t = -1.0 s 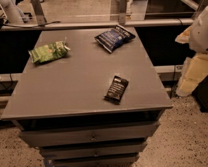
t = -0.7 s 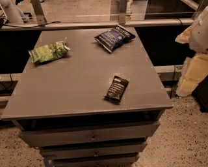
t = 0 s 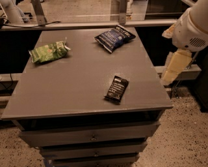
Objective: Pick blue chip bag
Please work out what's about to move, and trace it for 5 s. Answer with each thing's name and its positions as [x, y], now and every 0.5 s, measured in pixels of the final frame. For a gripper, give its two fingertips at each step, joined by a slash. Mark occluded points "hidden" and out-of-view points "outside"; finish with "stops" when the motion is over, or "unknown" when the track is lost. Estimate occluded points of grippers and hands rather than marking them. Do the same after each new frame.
blue chip bag: [114, 38] [114, 38] [114, 38] [114, 38] [114, 38] [114, 38] [114, 38] [114, 38] [113, 38] [111, 37] [111, 34]
robot gripper: [164, 83]/[163, 35] [156, 71]/[159, 27] [148, 59]/[156, 20] [139, 49]/[152, 16] [130, 46]/[146, 17] [122, 43]/[141, 20] [116, 43]/[134, 25] [112, 43]/[128, 30] [110, 43]/[122, 33] [111, 42]/[117, 36] [114, 36]/[118, 31]

